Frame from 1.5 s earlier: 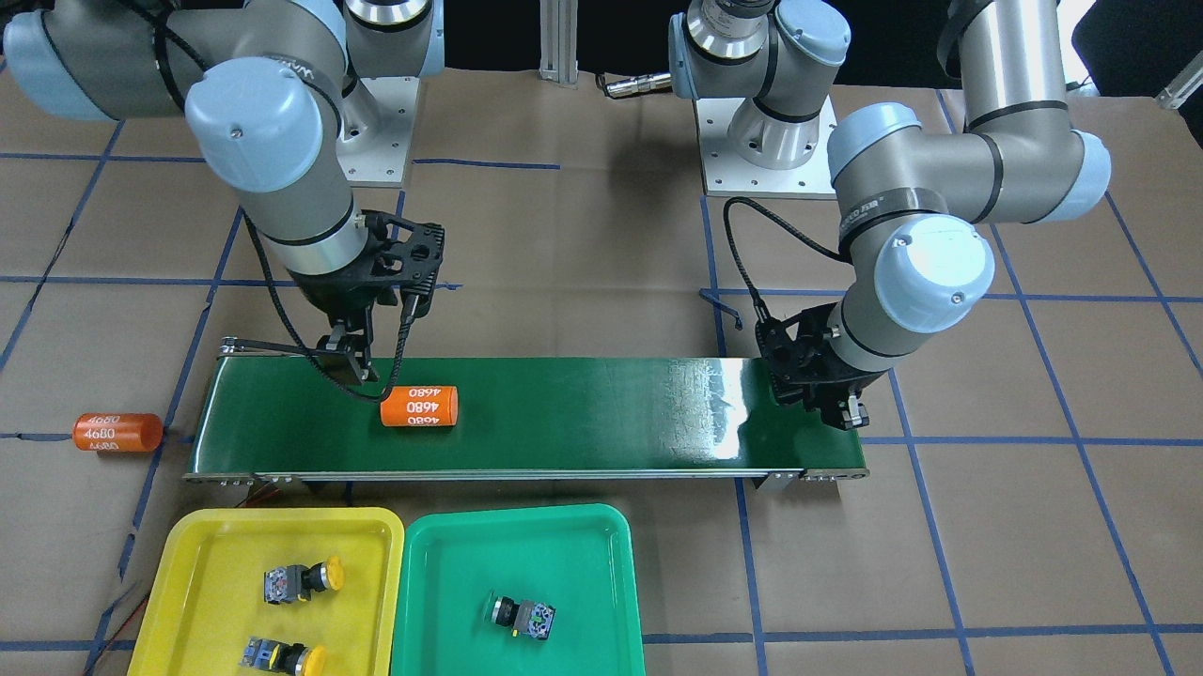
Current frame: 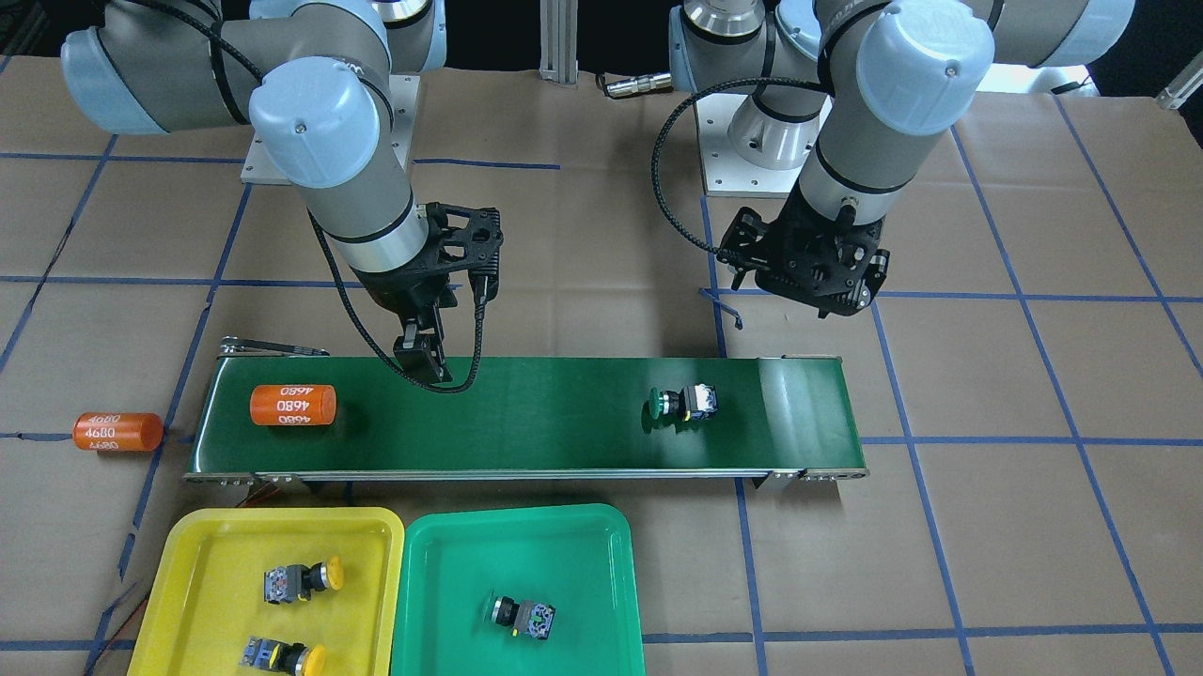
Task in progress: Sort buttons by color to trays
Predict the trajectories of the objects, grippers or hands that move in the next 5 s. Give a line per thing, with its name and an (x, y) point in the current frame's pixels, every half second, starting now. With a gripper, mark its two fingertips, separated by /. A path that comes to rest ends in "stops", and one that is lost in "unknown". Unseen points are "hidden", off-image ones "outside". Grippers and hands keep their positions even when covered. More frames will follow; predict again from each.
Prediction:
green push button: (684, 402) (645, 403) (605, 403) (564, 402) (525, 403) (486, 403) (449, 419) (414, 442) (379, 465) (430, 620) hidden
orange cylinder: (293, 404) (250, 404) (202, 411) (174, 408) (190, 377) (205, 345) (215, 329) (222, 320) (229, 312) hidden hidden
robot's left gripper: (815, 312)/(738, 286) (836, 254)/(750, 241) (861, 235)/(770, 225) stops
robot's right gripper: (450, 308)/(444, 376) (469, 332)/(460, 400) (532, 363)/(520, 430) (565, 367)/(554, 431) (534, 378)/(527, 441) (484, 382)/(471, 440) (437, 395)/(429, 432) (388, 408)/(382, 431) (364, 451)/(355, 477) (406, 600)/(399, 633) (487, 661)/outside

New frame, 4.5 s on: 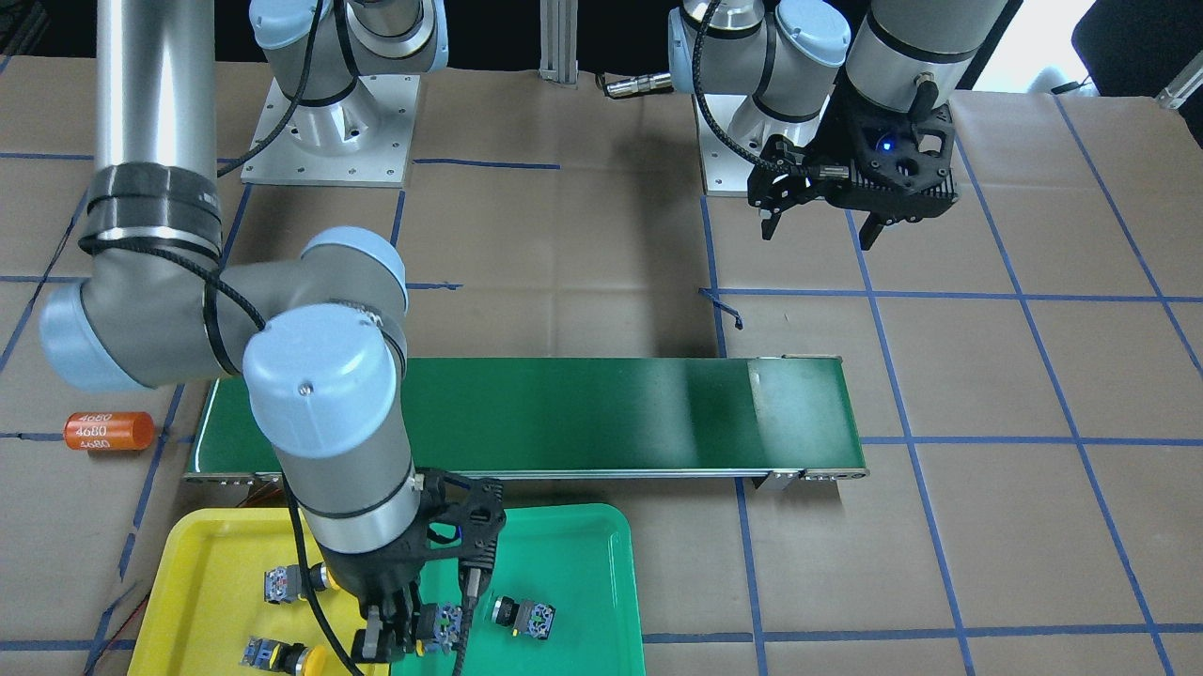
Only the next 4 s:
green push button: (432, 625) hidden hidden hidden (543, 674) stops
robot's right gripper: (409, 605)/(402, 638) (489, 659)/outside (475, 555)/(450, 647) (421, 432)/(343, 494) (361, 316)/(265, 333) (347, 235)/(252, 230) (341, 207)/(246, 202) (338, 213)/(241, 208) (337, 215)/(240, 210)

